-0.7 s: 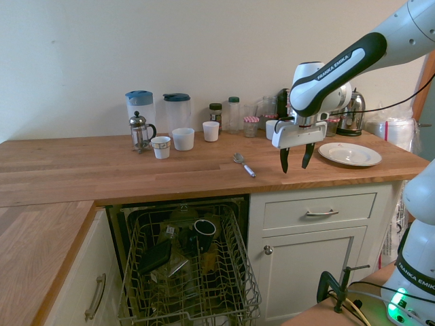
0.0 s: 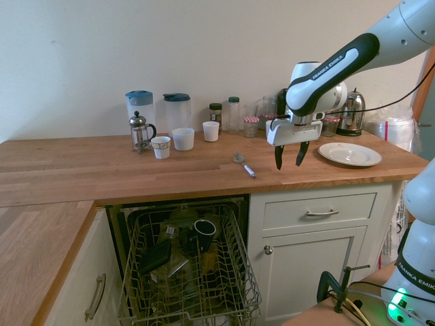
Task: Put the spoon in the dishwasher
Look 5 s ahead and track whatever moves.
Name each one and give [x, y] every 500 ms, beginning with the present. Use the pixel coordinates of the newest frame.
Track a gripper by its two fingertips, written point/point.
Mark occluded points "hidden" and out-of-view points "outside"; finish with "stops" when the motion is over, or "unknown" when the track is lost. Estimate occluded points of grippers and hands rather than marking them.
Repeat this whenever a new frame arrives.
metal spoon with white handle: [244, 165] [244, 165] [244, 165] [244, 165] [244, 165] [243, 163] [242, 159] [241, 155] [231, 162] [228, 177] [225, 199]
Franka robot gripper: [279, 170]/[298, 166] [254, 166]/[273, 163] [238, 165]/[257, 162] [238, 166]/[254, 164] [238, 167]/[250, 166] [238, 165]/[247, 164] [239, 161]/[245, 160] [239, 156]/[243, 156] [230, 163]/[234, 162] [226, 178]/[231, 177] [223, 199]/[228, 198]

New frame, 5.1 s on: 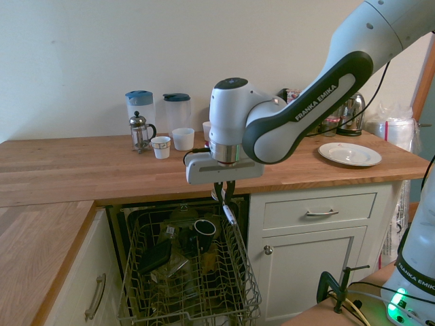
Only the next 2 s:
metal spoon with white handle: [224, 206] [226, 237] [224, 255] [222, 273] [221, 285]
Franka robot gripper: [222, 206]/[227, 205] [224, 238]/[228, 236] [222, 256]/[227, 254] [220, 273]/[225, 271] [218, 285]/[224, 284]

